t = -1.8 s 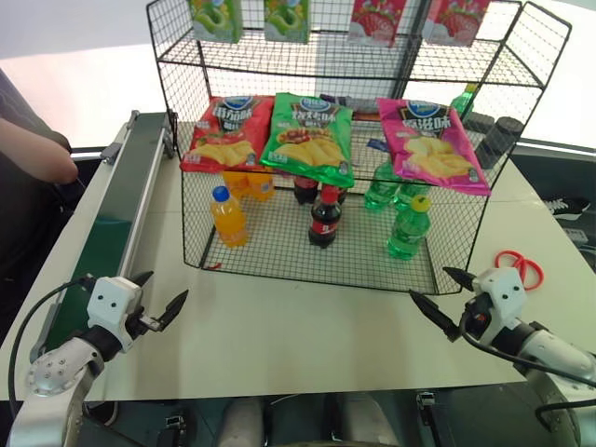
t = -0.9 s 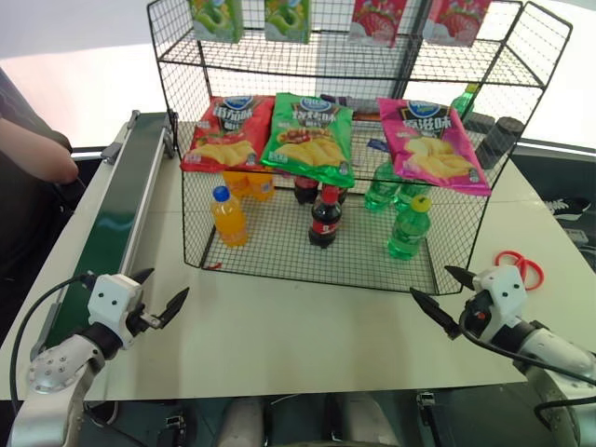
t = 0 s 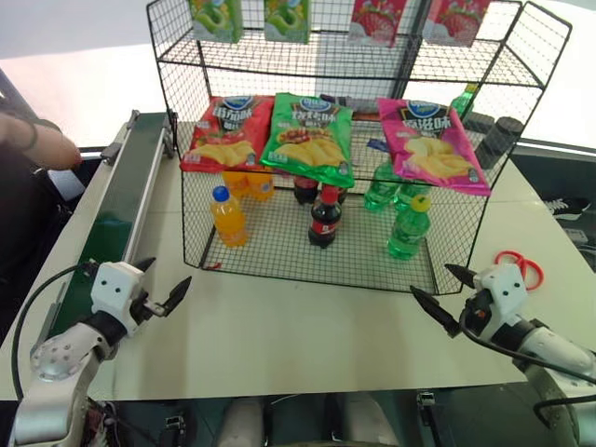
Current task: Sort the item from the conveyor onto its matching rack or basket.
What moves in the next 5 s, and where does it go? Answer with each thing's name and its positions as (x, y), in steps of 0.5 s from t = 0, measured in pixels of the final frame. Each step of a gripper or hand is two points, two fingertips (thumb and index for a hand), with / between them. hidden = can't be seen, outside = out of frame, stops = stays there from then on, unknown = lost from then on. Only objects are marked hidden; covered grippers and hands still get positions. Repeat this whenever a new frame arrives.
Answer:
green soda bottle with yellow cap: (409, 229) (409, 229) (408, 232) (381, 243) (270, 181) (158, 120) (129, 97) (134, 107) (126, 122) (117, 138) (107, 159)
left gripper: (156, 257)/(192, 276) (157, 255)/(194, 273) (161, 257)/(197, 276) (158, 256)/(194, 274) (128, 251)/(169, 263) (98, 247)/(144, 252) (67, 253)/(116, 248) (61, 253)/(110, 244) (66, 251)/(114, 242) (67, 254)/(114, 245) (68, 258)/(115, 249)
right gripper: (410, 285)/(444, 264) (410, 281)/(444, 261) (409, 284)/(444, 263) (404, 283)/(437, 262) (397, 278)/(430, 257) (391, 274)/(423, 252) (346, 271)/(376, 242) (300, 282)/(324, 243) (286, 291)/(308, 248) stops
human hand: (76, 158)/(78, 168) (346, 205)/(366, 216) (395, 208)/(417, 214) (389, 217)/(412, 204) (264, 157)/(286, 146) (140, 97)/(159, 87) (104, 72)/(128, 66) (58, 132)/(61, 136) outside outside outside

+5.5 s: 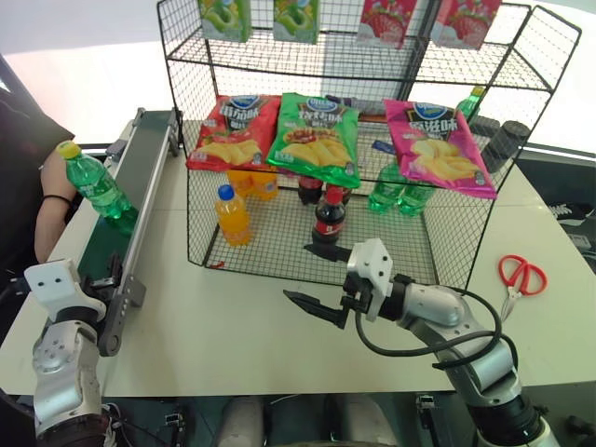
green soda bottle with yellow cap: (96, 183) (83, 208) (67, 238) (72, 228) (195, 231) (276, 241) (298, 251) (329, 234) (390, 237) (407, 235) (413, 233)
left gripper: (70, 261)/(116, 251) (66, 257)/(113, 246) (62, 253)/(107, 241) (63, 240)/(109, 231) (184, 238)/(221, 249) (269, 241)/(294, 269) (291, 247)/(313, 279) (280, 248)/(301, 283) (271, 240)/(296, 274) (271, 241)/(296, 275) (273, 243)/(297, 280)
right gripper: (282, 291)/(304, 247) (282, 291)/(303, 248) (282, 291)/(303, 248) (282, 291)/(303, 248) (289, 269)/(312, 228) (280, 266)/(303, 226) (281, 267)/(303, 232) (309, 241)/(334, 217) (370, 236)/(405, 227) (388, 230)/(427, 227) (394, 223)/(435, 224)

